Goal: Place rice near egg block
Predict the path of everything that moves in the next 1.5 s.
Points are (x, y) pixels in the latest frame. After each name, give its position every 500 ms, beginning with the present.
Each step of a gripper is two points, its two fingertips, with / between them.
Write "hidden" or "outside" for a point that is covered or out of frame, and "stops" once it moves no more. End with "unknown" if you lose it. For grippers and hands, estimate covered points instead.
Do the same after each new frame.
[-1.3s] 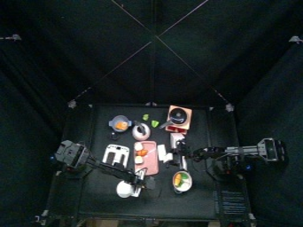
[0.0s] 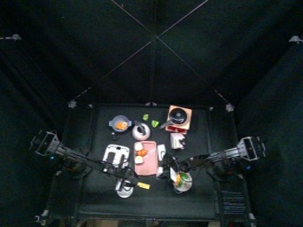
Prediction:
white rice block: (160, 171) (156, 180) stops
robot's right gripper: (159, 179)/(159, 171) (152, 186)/(153, 179) (155, 187)/(157, 177) (158, 187)/(160, 176)

